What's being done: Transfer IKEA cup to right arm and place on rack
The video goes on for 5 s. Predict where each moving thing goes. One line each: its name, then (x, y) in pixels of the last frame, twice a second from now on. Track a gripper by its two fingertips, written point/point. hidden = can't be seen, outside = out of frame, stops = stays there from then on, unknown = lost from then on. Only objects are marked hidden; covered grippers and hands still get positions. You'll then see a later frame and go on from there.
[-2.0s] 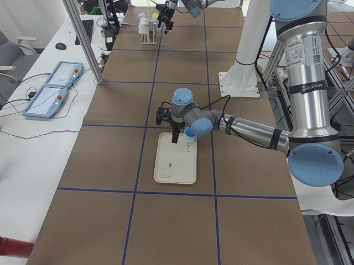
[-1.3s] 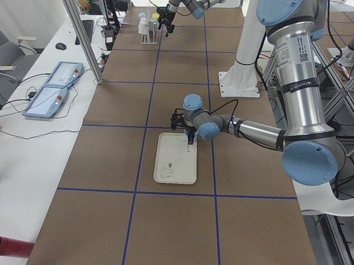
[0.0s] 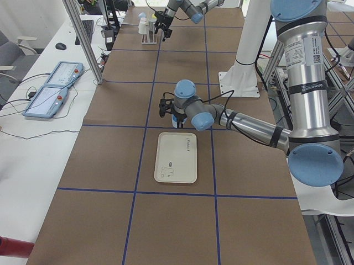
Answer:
light blue cup: (178, 120) (162, 91) hidden hidden hidden hidden hidden hidden hidden hidden hidden
robot's left gripper: (178, 122)/(178, 122) (164, 96)/(164, 96) (160, 72)/(160, 72) (162, 61)/(162, 61) (167, 58)/(167, 58) (171, 55)/(170, 55) (171, 55)/(171, 54) (170, 54)/(170, 54) (170, 55)/(169, 50) (165, 58)/(161, 43) (154, 72)/(152, 57)
robot's right gripper: (163, 41)/(156, 34) (160, 45)/(152, 39) (164, 51)/(154, 45) (170, 57)/(159, 50) (170, 58)/(159, 51) (171, 57)/(159, 50) (172, 58)/(161, 50) (173, 58)/(162, 51) (171, 57)/(162, 51) (169, 57)/(161, 51) (158, 49)/(150, 43)

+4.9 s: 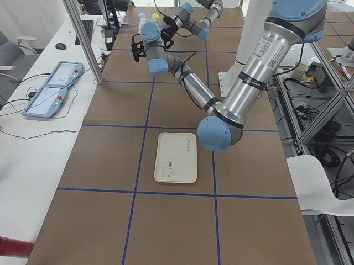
light blue cup: hidden (149, 32) (150, 26) (152, 17) (153, 12) (154, 15) (154, 17) (154, 20) (154, 23) (154, 27) (154, 28)
robot's left gripper: (157, 69)/(154, 54) (146, 97)/(147, 82) (148, 113)/(150, 98) stops
robot's right gripper: (159, 51)/(152, 45) (153, 38)/(145, 31) (154, 21)/(146, 15) (154, 9)/(147, 7) (154, 7)/(148, 9) (155, 11)/(150, 14) (156, 14)/(151, 17) (156, 16)/(151, 19) (157, 18)/(150, 22) (156, 19)/(150, 23) (154, 15)/(147, 17)

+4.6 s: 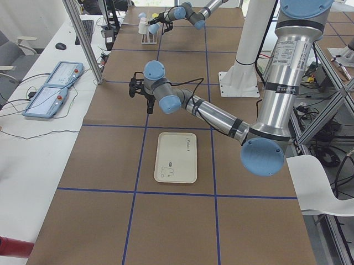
robot's left gripper: (149, 111)/(151, 96) (149, 111)/(151, 96) (142, 122)/(147, 107) (137, 143)/(145, 128) (157, 181)/(165, 163) (167, 193)/(172, 173) (167, 193)/(171, 172) (166, 190)/(171, 170) (168, 192)/(172, 172) stops
robot's right gripper: (156, 19)/(149, 23) (154, 14)/(146, 15) (159, 18)/(149, 12) (163, 20)/(156, 13) (165, 15)/(161, 11) (171, 8)/(168, 4) (183, 6)/(180, 2) (186, 7)/(183, 2) stops

